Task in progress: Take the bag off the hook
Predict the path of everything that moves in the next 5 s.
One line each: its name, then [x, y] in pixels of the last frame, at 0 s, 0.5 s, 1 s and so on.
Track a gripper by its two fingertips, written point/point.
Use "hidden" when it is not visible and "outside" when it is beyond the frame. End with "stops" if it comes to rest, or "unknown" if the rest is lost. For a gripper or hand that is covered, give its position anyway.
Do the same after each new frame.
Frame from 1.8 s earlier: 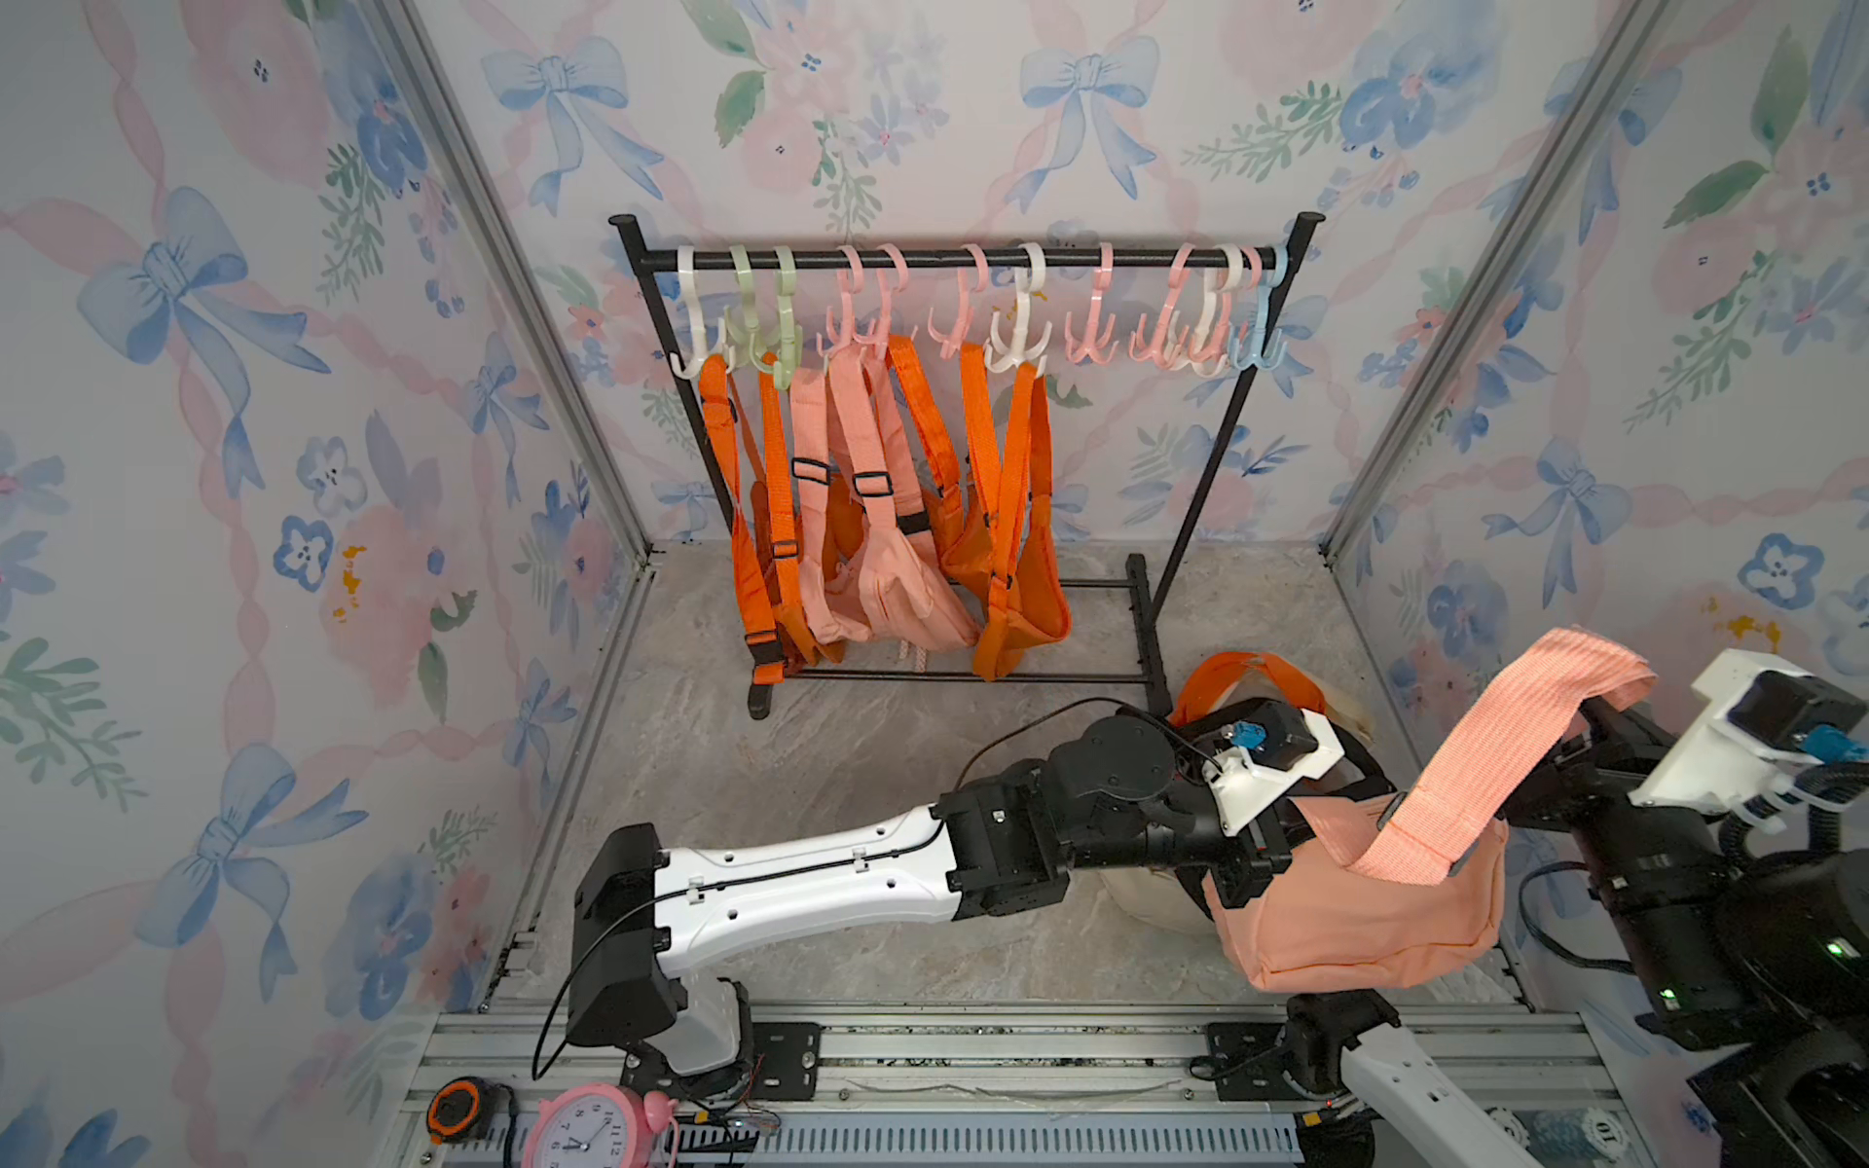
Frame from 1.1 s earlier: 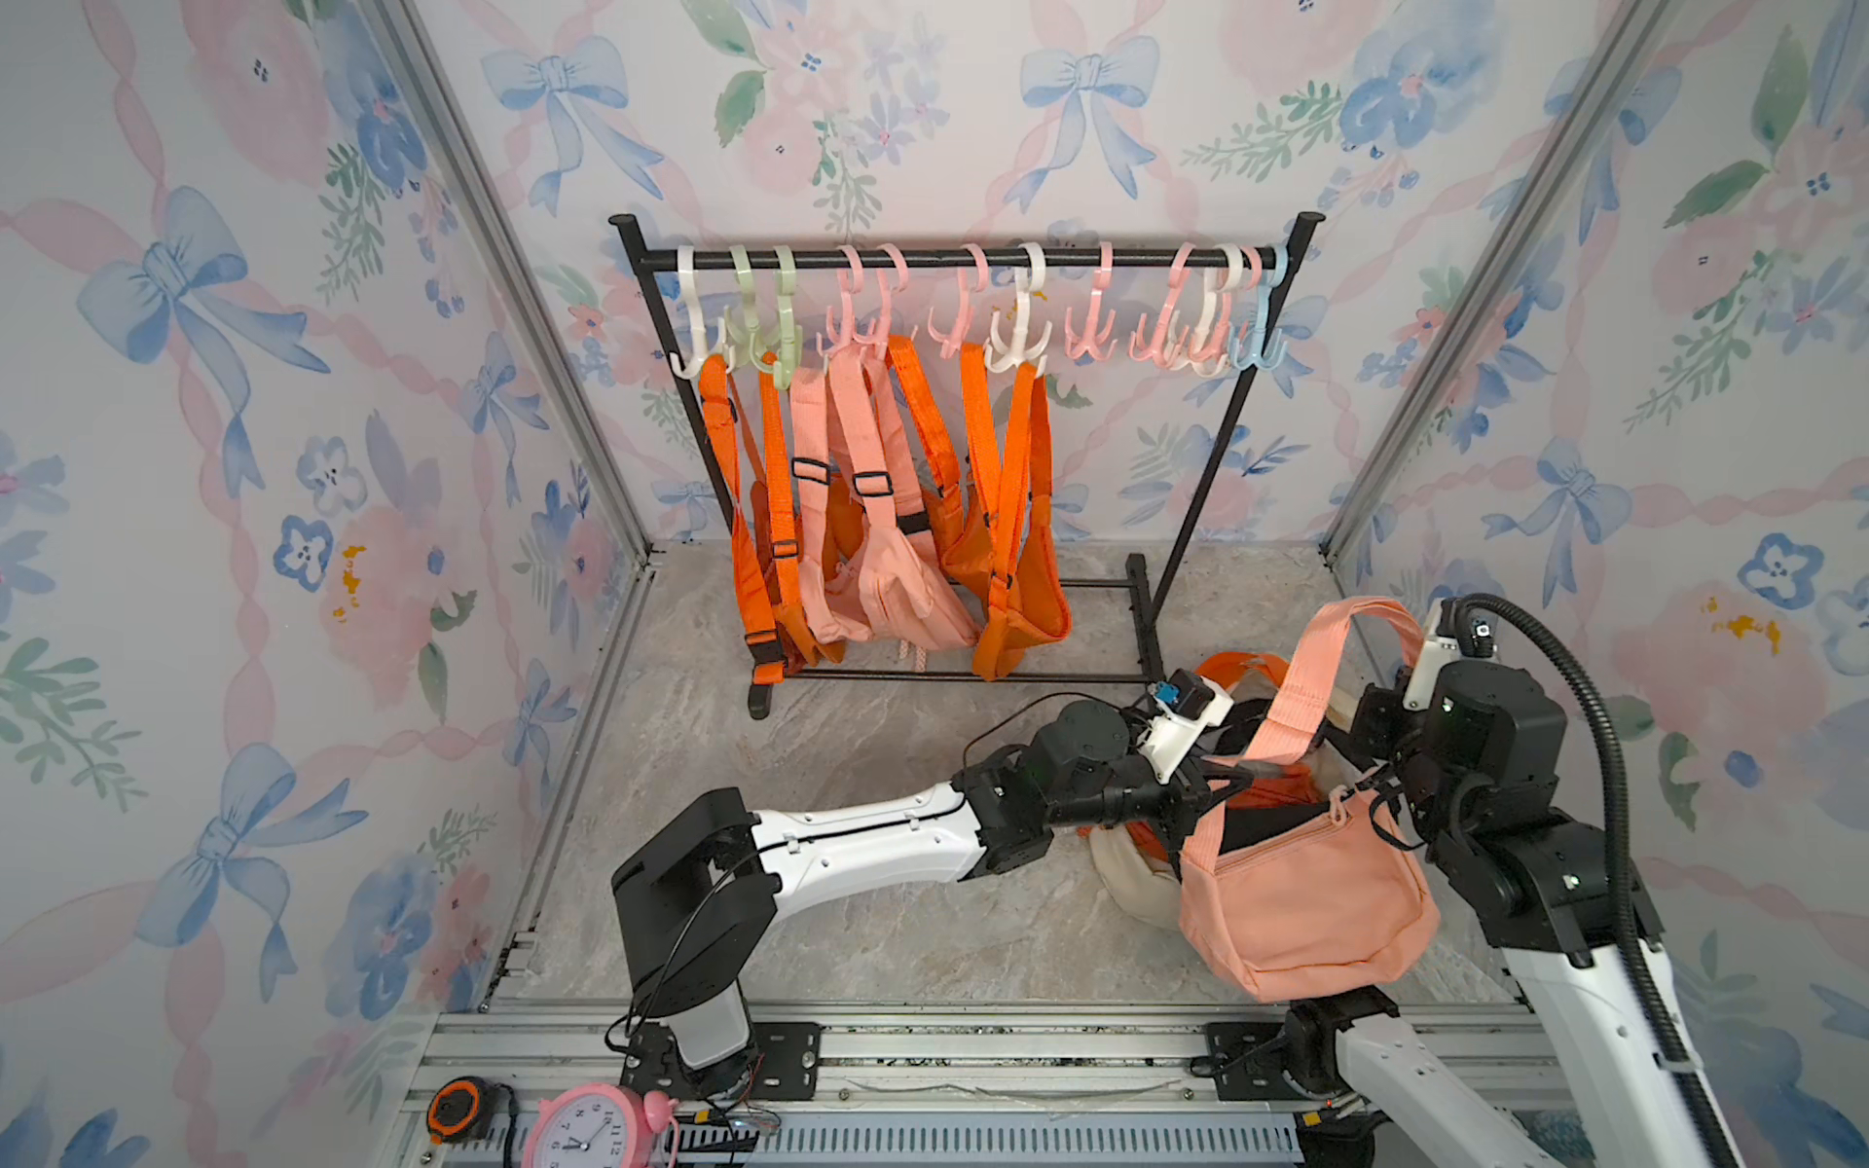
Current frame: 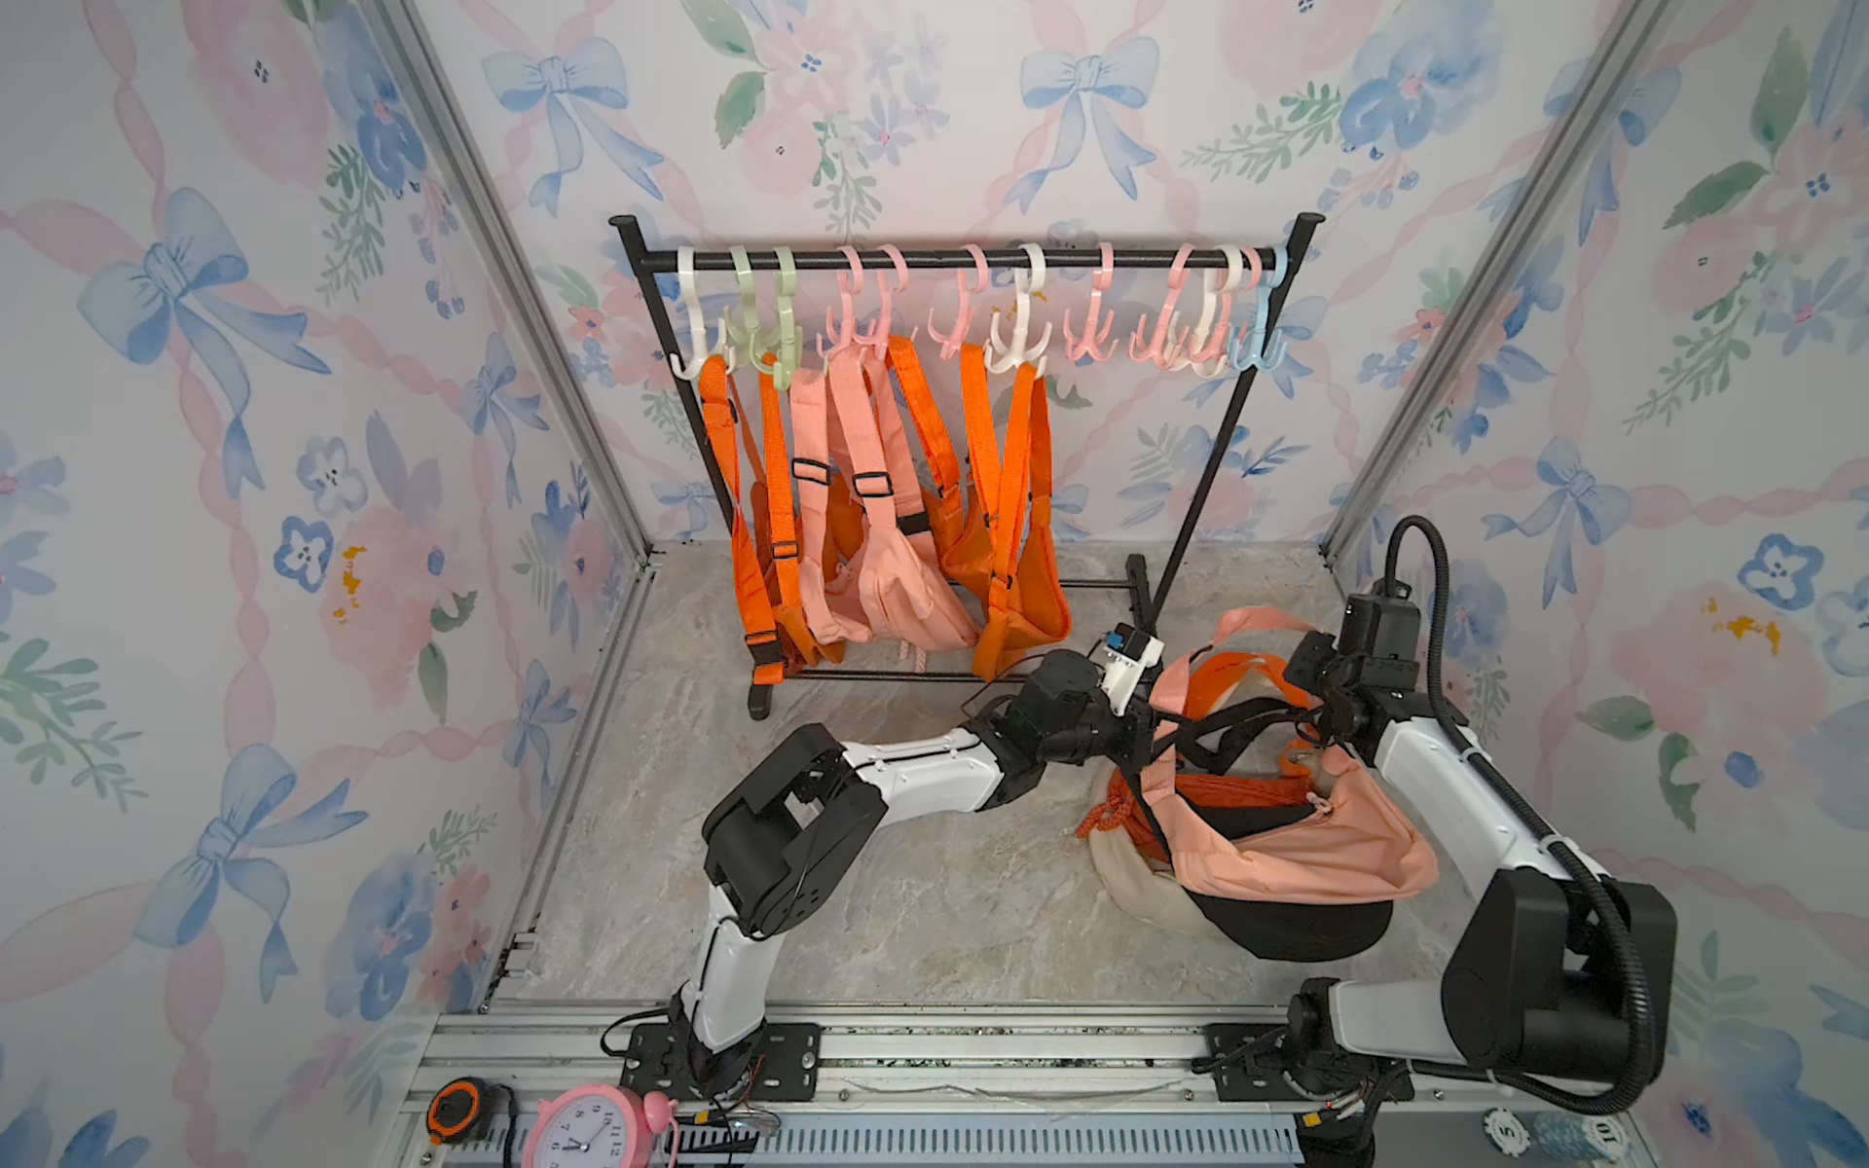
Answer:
robot's left gripper: [1176, 718]/[1192, 727] [1159, 718]/[1188, 735] [1131, 656]/[1170, 680] [1081, 568]/[1114, 584] [1016, 467]/[1061, 480] [1002, 470]/[1048, 480] [1011, 483]/[1050, 491] [1034, 508]/[1035, 508] [1028, 500]/[1029, 500] [1012, 499]/[1013, 499] [1002, 500]/[1003, 500]
robot's right gripper: [1316, 647]/[1330, 653] [1293, 643]/[1353, 674] [1301, 618]/[1366, 651] [1292, 606]/[1358, 635] [1256, 603]/[1321, 623] [1225, 607]/[1289, 620] [1217, 607]/[1283, 617] [1213, 604]/[1279, 613] [1160, 571]/[1222, 565] [1092, 503]/[1140, 486] [1041, 467]/[1082, 445]

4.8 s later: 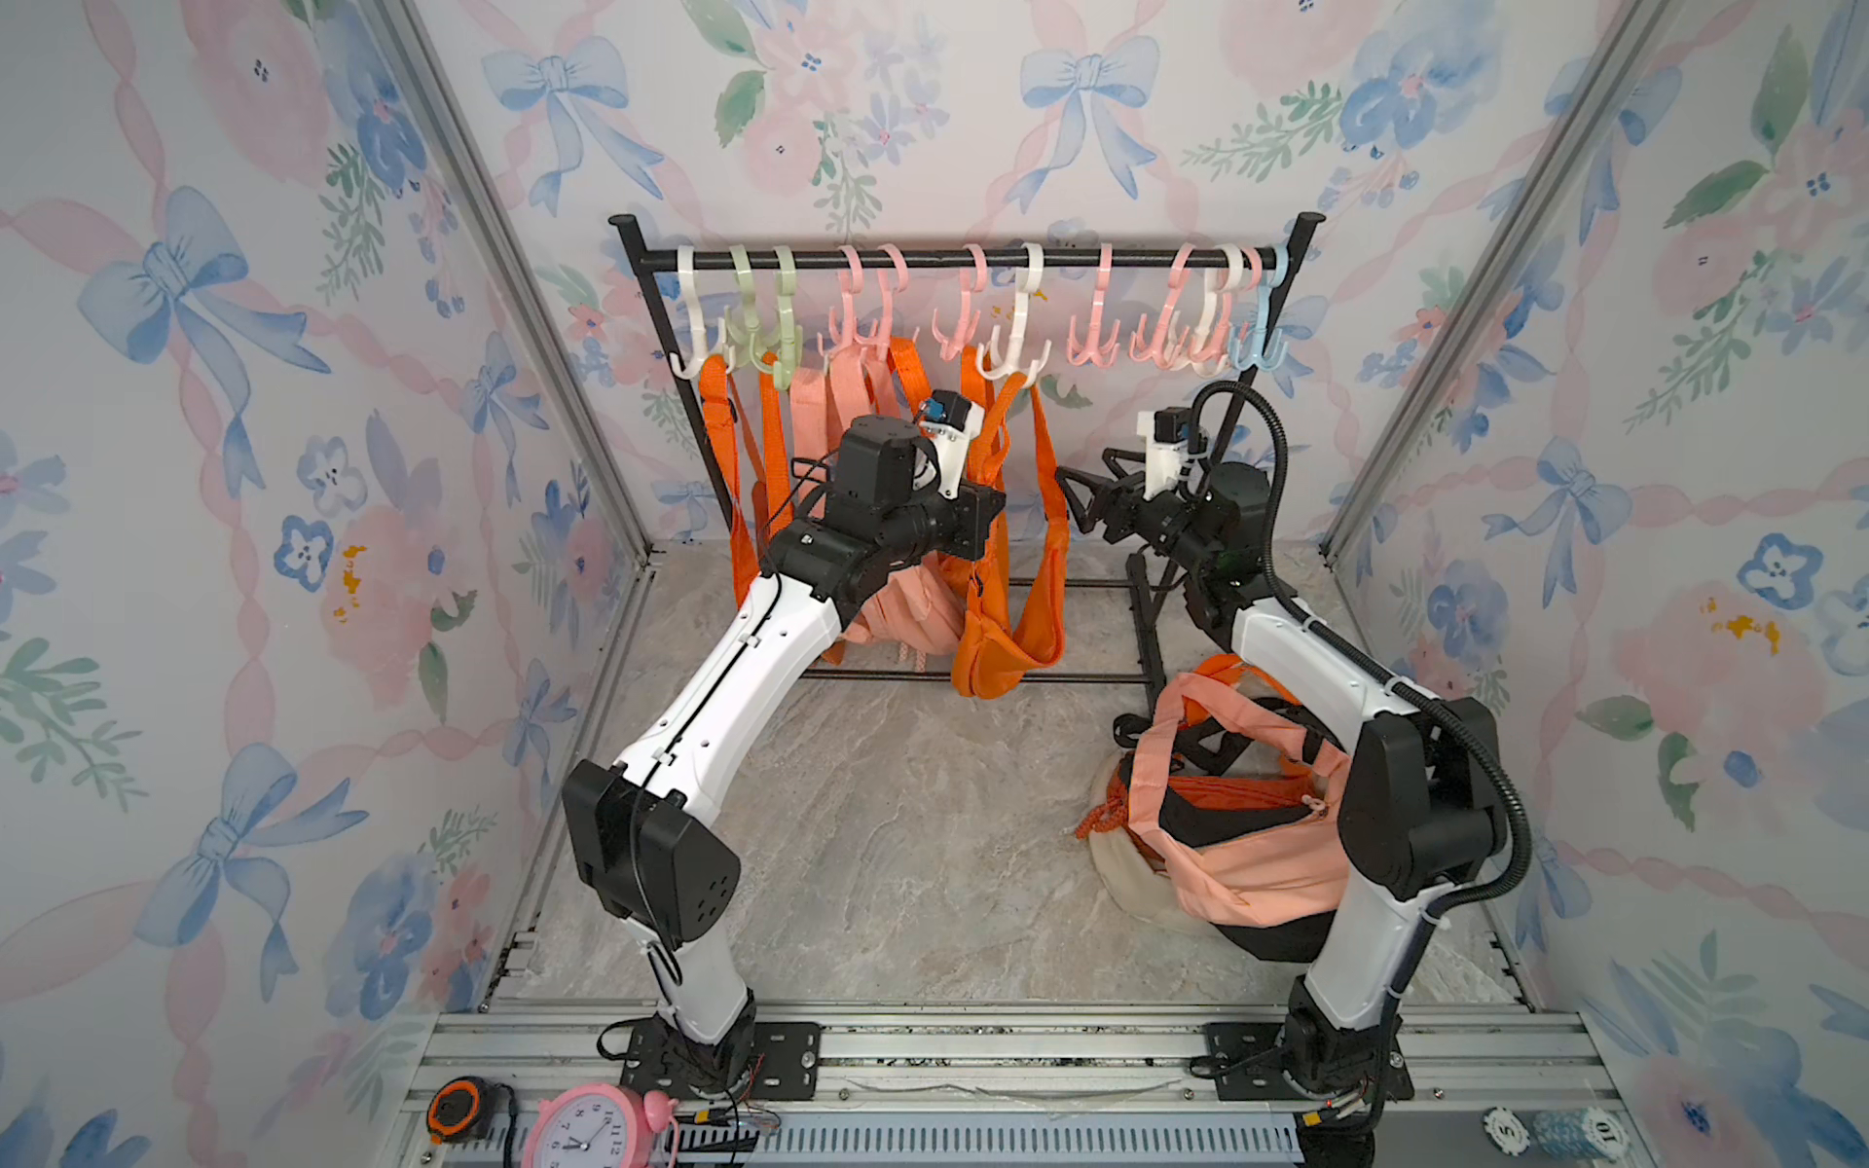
orange crescent bag: [1008, 587] [1010, 590] [1014, 583] [1033, 566] [1033, 549] [1064, 541] [1063, 601] [1011, 737] [978, 851] stops
robot's left gripper: [1002, 500]/[1004, 500] [1005, 503]/[1006, 504] [999, 517]/[1000, 517] [1013, 506]/[1014, 506] [1026, 433]/[1027, 433] [1038, 447]/[1039, 448] [1021, 484]/[1023, 484] [952, 622]/[954, 623] [867, 709]/[869, 709] [900, 759]/[901, 759] [912, 724]/[913, 724]
robot's right gripper: [1057, 474]/[1100, 452] [1027, 449]/[1053, 434] [1029, 451]/[1029, 451] [1040, 440]/[1041, 440] [1056, 430]/[1056, 430] [1110, 427]/[1110, 427] [1182, 497]/[1182, 497] [1115, 697]/[1115, 697] [1049, 838]/[1049, 838] [1051, 830]/[1052, 830] [1062, 775]/[1062, 775]

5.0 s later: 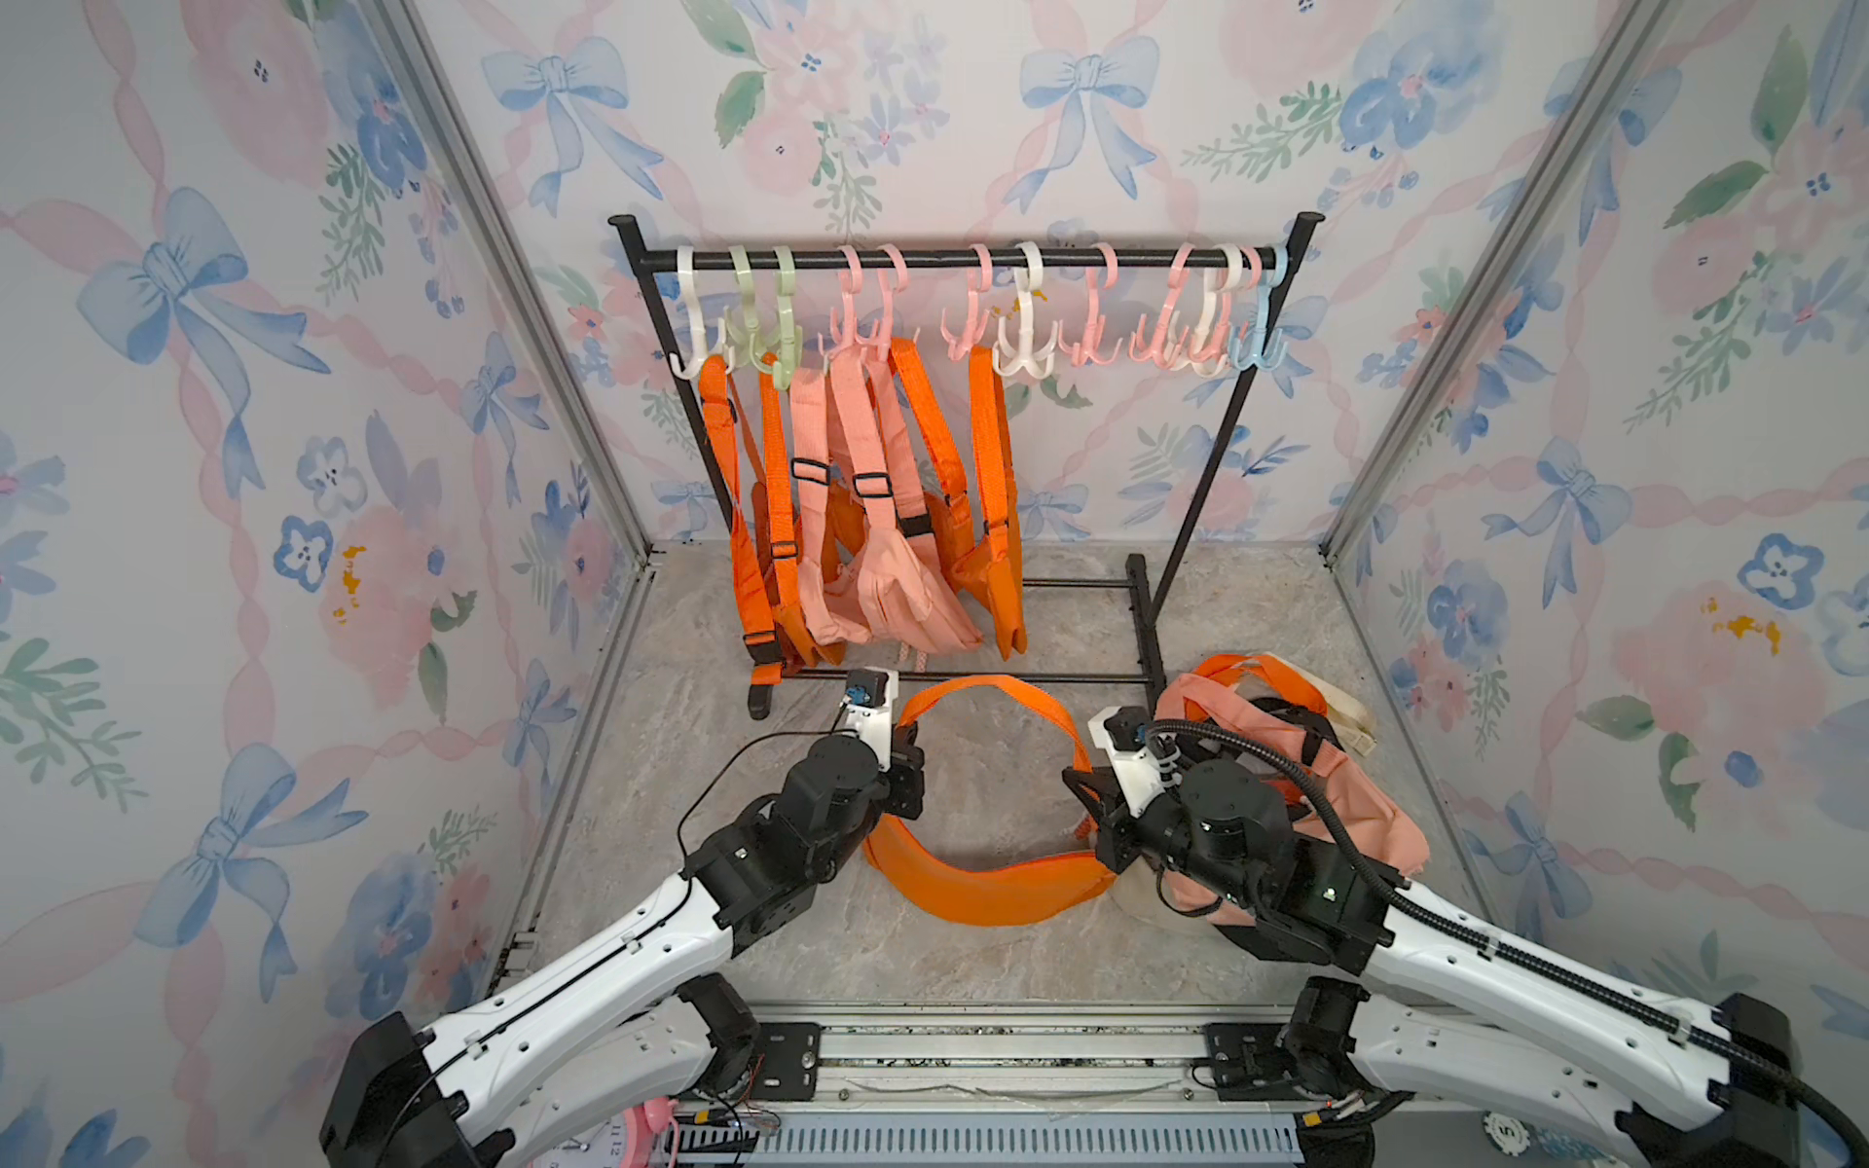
robot's left gripper: [914, 727]/[915, 727] [917, 701]/[918, 701] [937, 693]/[939, 693] [944, 706]/[948, 706] [936, 712]/[968, 718] [933, 679]/[975, 687] [936, 606]/[982, 614] [966, 521]/[1011, 528] [976, 467]/[1015, 471] [1010, 452]/[1011, 452] [1000, 467]/[1000, 467]
robot's right gripper: [1063, 776]/[1064, 776] [1032, 744]/[1032, 744] [1026, 723]/[1026, 722] [1032, 724]/[1046, 721] [1026, 724]/[1064, 715] [1030, 703]/[1089, 684] [1055, 704]/[1116, 681] [1058, 722]/[1118, 698] [1049, 723]/[1108, 697] [1037, 730]/[1089, 706] [1014, 681]/[1064, 658]

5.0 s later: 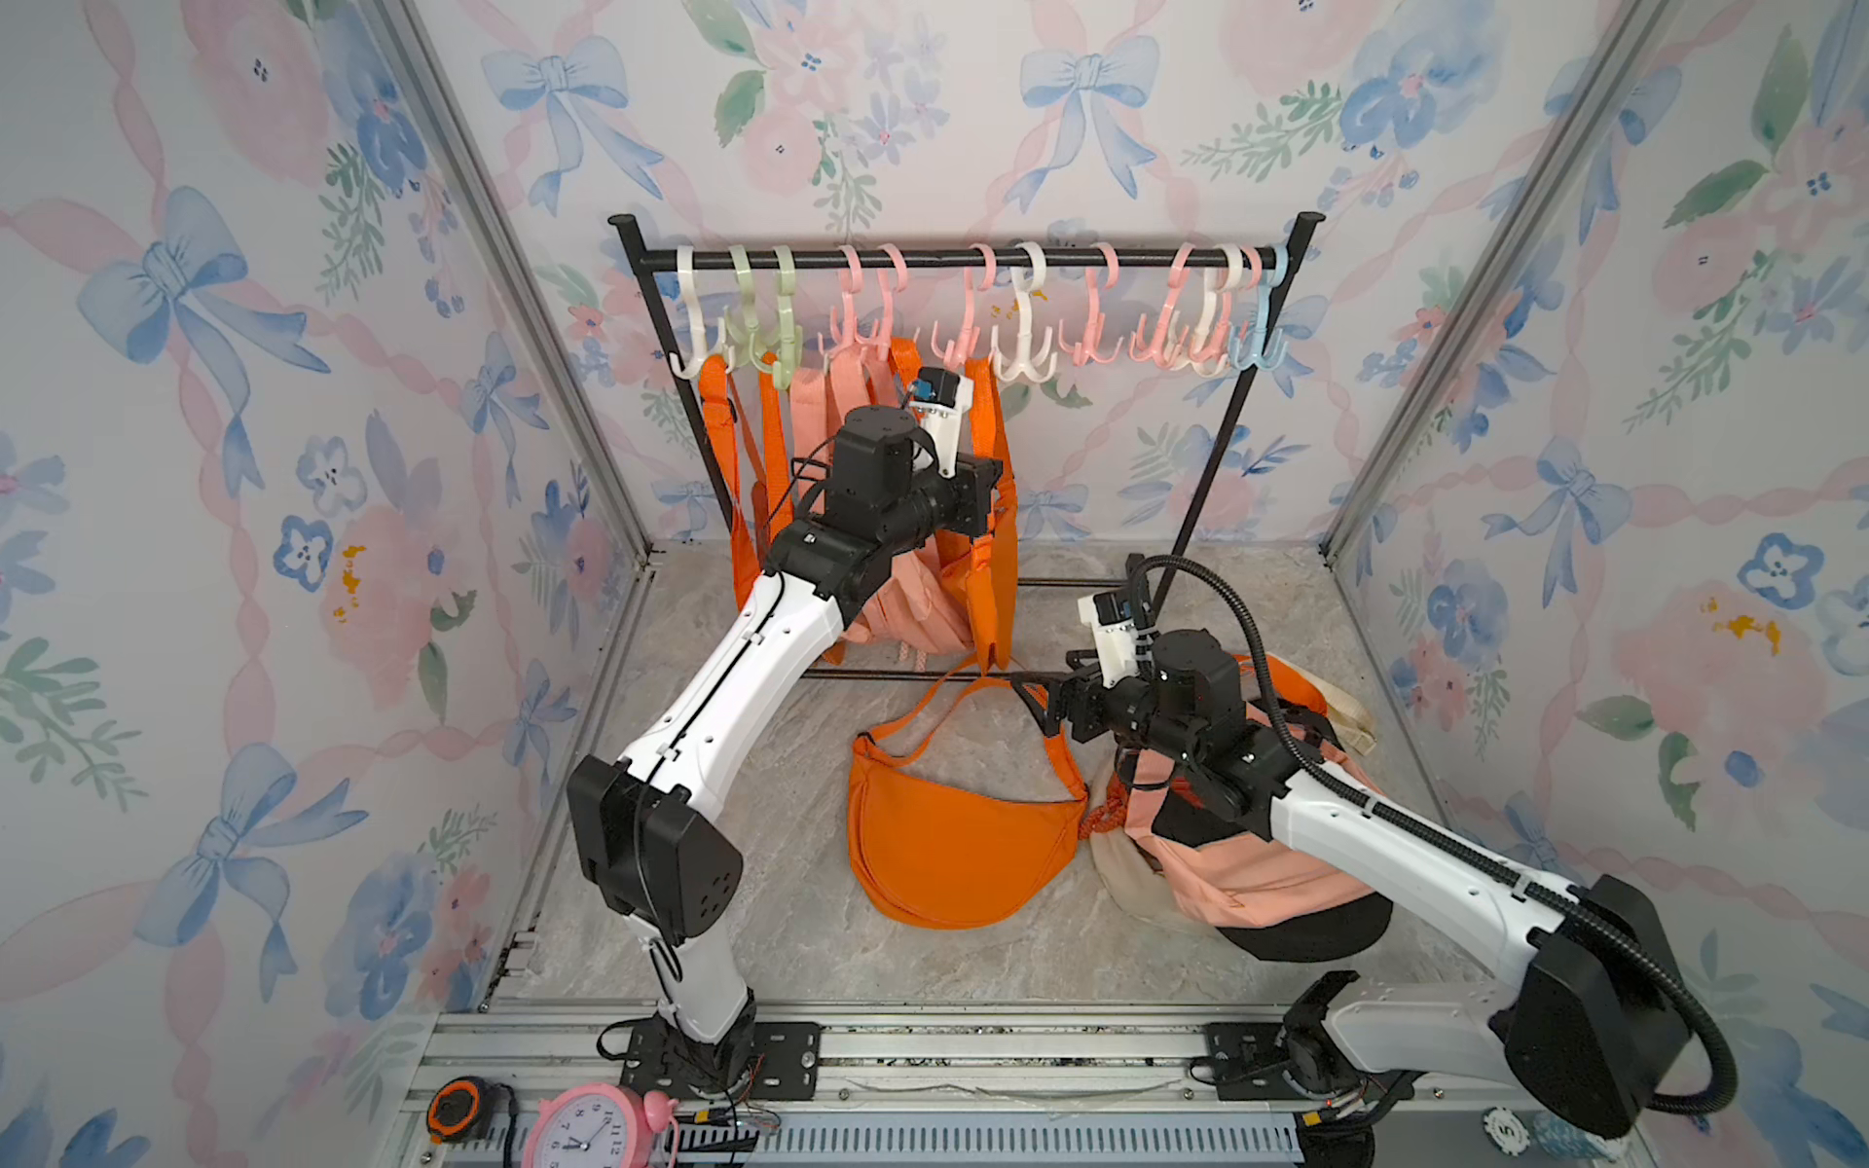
orange crescent bag: [984, 543] [982, 555] [979, 560] [979, 561] [981, 561] [982, 560] [983, 552] [980, 545] [969, 581] [944, 663] [928, 739]
robot's left gripper: [1000, 467]/[1000, 467] [976, 472]/[977, 472] [952, 466]/[953, 467] [949, 469]/[949, 469] [941, 467]/[942, 467] [942, 470]/[942, 470] [944, 444]/[945, 444] [942, 430]/[943, 430] [924, 460]/[925, 460] [906, 533]/[907, 534] [881, 604]/[882, 604]
robot's right gripper: [1014, 681]/[1064, 658] [1006, 582]/[1057, 556] [982, 512]/[1027, 484] [973, 460]/[1016, 433] [969, 429]/[998, 411] [987, 441]/[988, 441] [992, 432]/[992, 432] [1008, 421]/[1008, 421] [1002, 463]/[1002, 463] [983, 567]/[983, 566] [971, 693]/[971, 692]

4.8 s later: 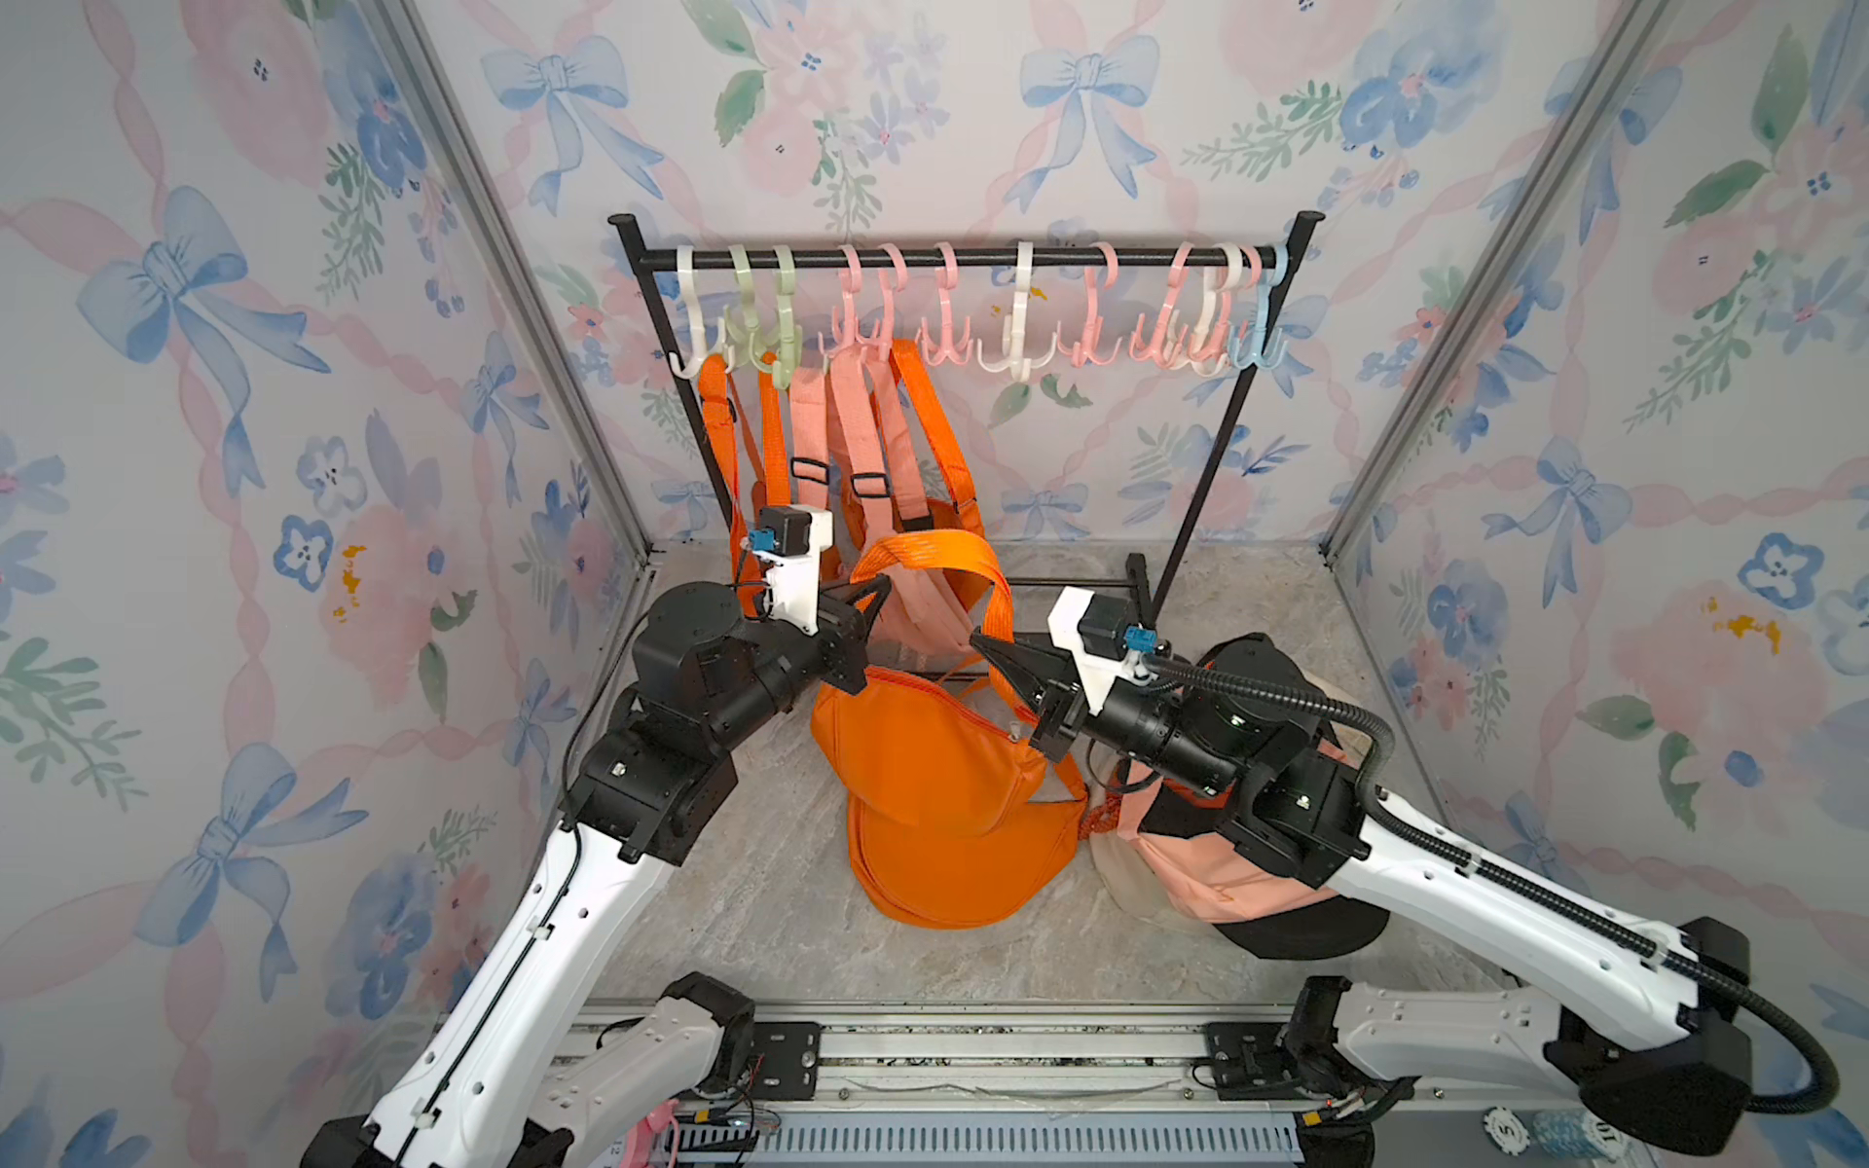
orange crescent bag: [929, 718] [927, 781] [929, 816] [944, 823] stops
robot's left gripper: [887, 583]/[888, 583] [868, 646]/[869, 646] [868, 695]/[869, 696] [906, 699]/[907, 699] [932, 688]/[933, 688] [939, 691]/[939, 691] [934, 702]/[955, 704] [938, 705]/[974, 709] [916, 664]/[975, 672] [848, 613]/[909, 615] [830, 531]/[891, 531]
robot's right gripper: [974, 647]/[975, 647] [975, 759]/[975, 758] [998, 773]/[998, 773] [1034, 725]/[1034, 725] [1039, 712]/[1039, 712] [1044, 712]/[1044, 712] [1050, 710]/[1060, 707] [1035, 712]/[1082, 701] [1037, 687]/[1097, 672] [1050, 681]/[1113, 660] [1060, 678]/[1124, 653]

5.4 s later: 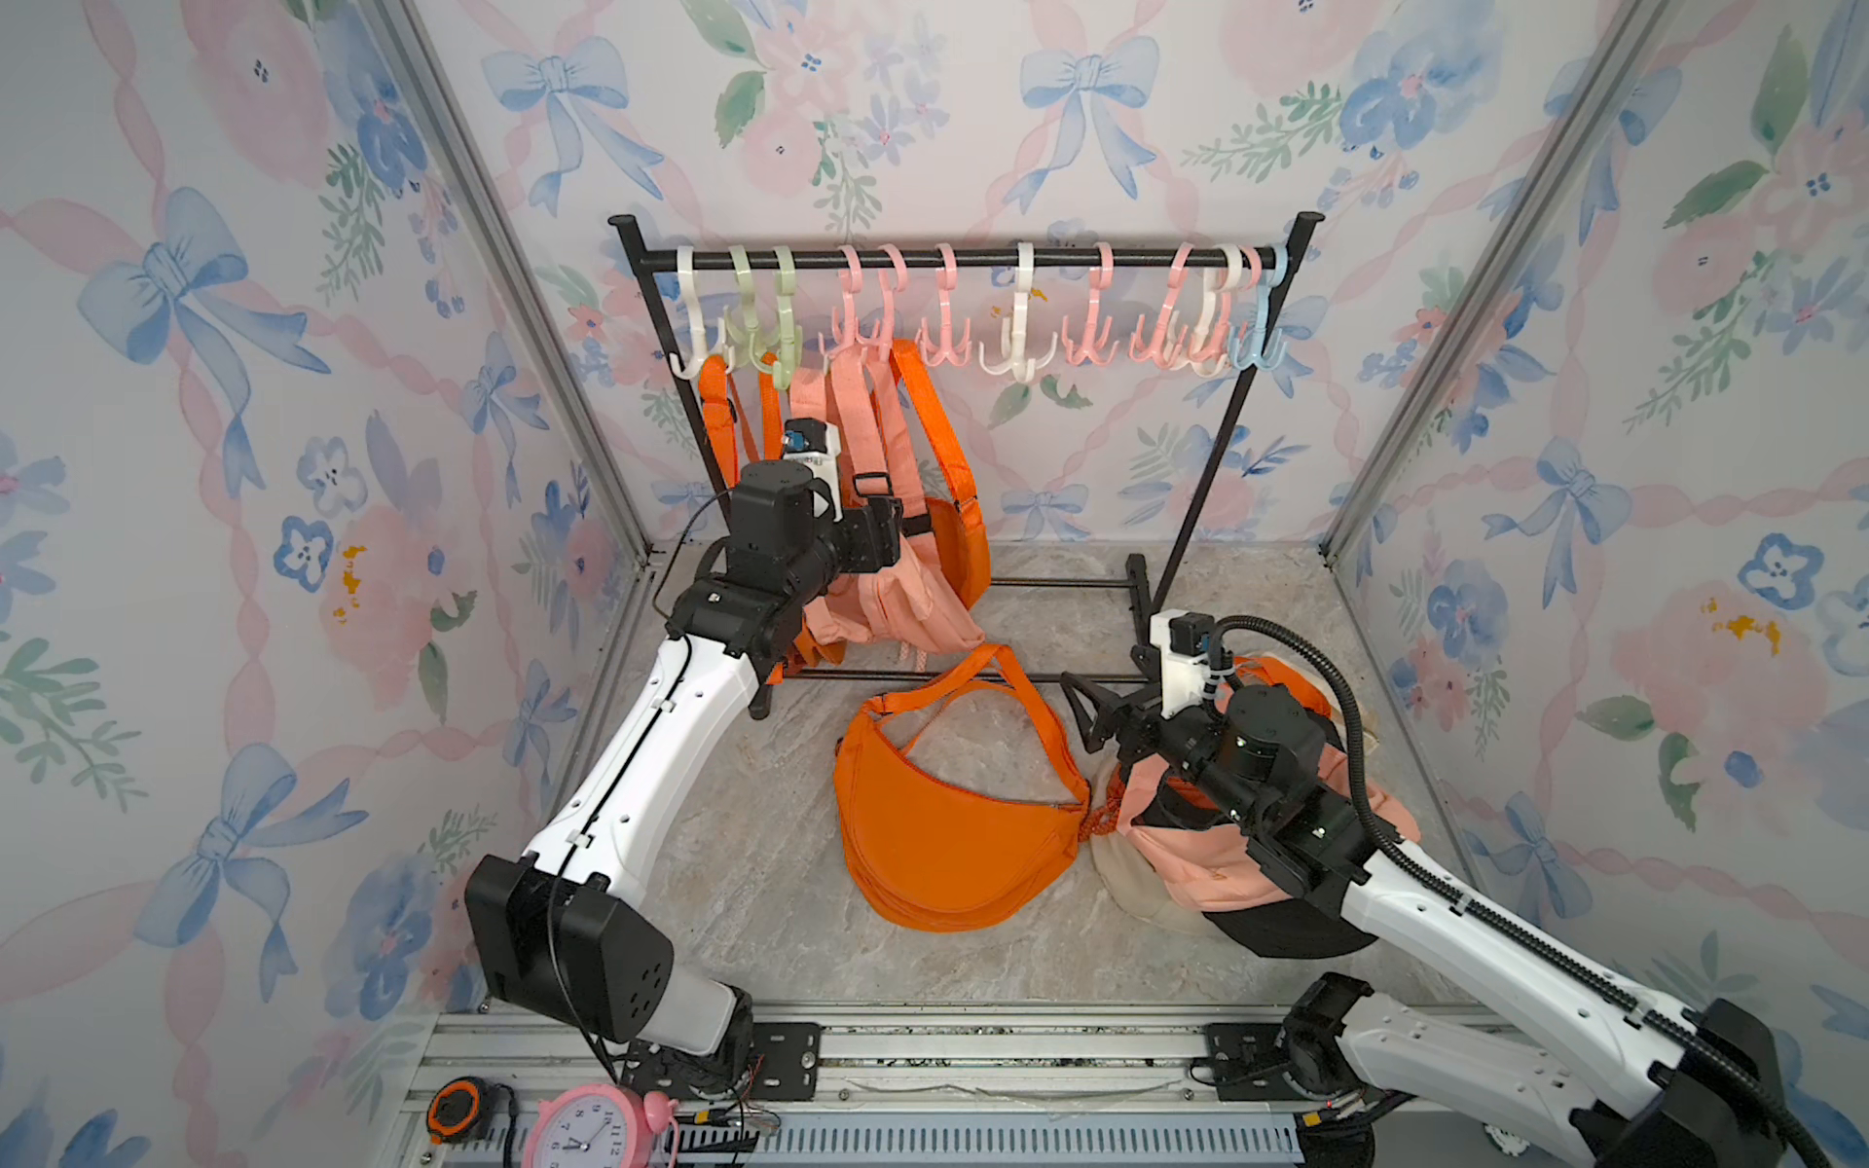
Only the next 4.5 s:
robot's left gripper: [842, 509]/[901, 506] [848, 520]/[904, 517] [843, 431]/[895, 427] [864, 423]/[884, 422] [871, 422]/[873, 421] [886, 420]/[887, 420] [880, 414]/[881, 414] [861, 416]/[862, 416] stops
robot's right gripper: [1062, 683]/[1126, 654] [1054, 690]/[1117, 661] [1053, 691]/[1116, 662] [1052, 693]/[1113, 664] [1016, 663]/[1076, 632] [940, 512]/[974, 486] [894, 470]/[909, 459] [867, 458]/[904, 434] [864, 452]/[893, 435] [878, 442]/[879, 442]

